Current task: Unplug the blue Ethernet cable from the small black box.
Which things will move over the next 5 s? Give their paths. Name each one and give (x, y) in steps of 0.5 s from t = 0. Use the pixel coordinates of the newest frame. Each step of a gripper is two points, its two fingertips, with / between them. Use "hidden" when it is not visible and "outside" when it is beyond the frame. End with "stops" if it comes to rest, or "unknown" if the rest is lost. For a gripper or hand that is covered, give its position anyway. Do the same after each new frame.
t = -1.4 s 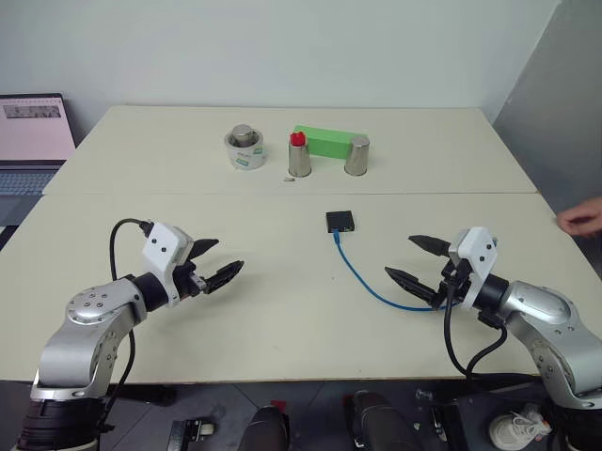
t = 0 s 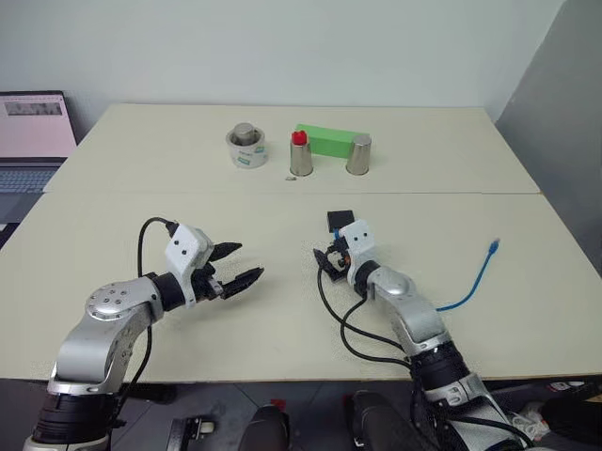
small black box: (340, 222) (340, 219) (315, 222) (293, 243) (285, 254) (286, 258) (293, 267) (297, 269) (291, 275) (285, 280) (274, 274)
blue Ethernet cable: (414, 308) (414, 308) (419, 306) (418, 300) (417, 297) (419, 299) (420, 303) (424, 310) (432, 315) (439, 320) (439, 300)
left gripper: (243, 245)/(264, 269) (245, 245)/(266, 269) (255, 244)/(272, 260) (273, 252)/(282, 263) (286, 259)/(289, 266) (292, 264)/(293, 270) (296, 272)/(297, 278) (301, 273)/(302, 280) (295, 279)/(296, 285) (289, 284)/(289, 291) (278, 278)/(279, 285)
right gripper: (344, 235)/(313, 249) (341, 233)/(330, 238) (330, 235)/(326, 240) (317, 248)/(316, 256) (311, 256)/(311, 265) (309, 265)/(311, 288) (319, 268)/(313, 294) (317, 267)/(312, 288) (326, 272)/(323, 287) (336, 276)/(333, 285) (345, 227)/(344, 232)

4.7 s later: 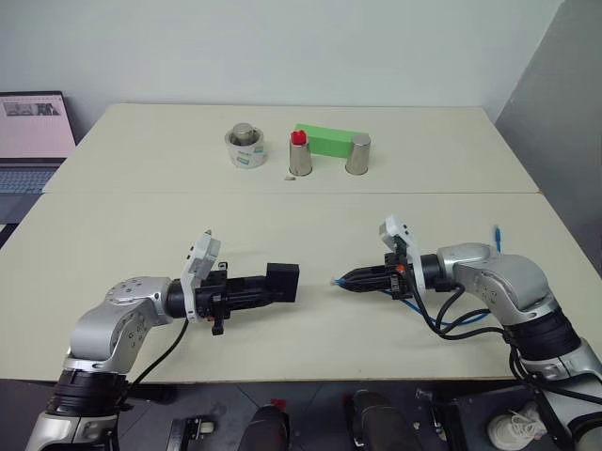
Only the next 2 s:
small black box: (282, 283) (265, 259) (238, 223) (198, 210) (194, 218)
blue Ethernet cable: (442, 322) (444, 299) (453, 298) stops
left gripper: (287, 287)/(287, 293) (269, 262)/(271, 268) (241, 226)/(244, 231) (198, 209)/(207, 212) (189, 212)/(211, 220)
right gripper: (340, 278)/(338, 285) (356, 223)/(351, 233) (365, 216)/(353, 238) (321, 223)/(311, 252) (319, 225)/(309, 256)

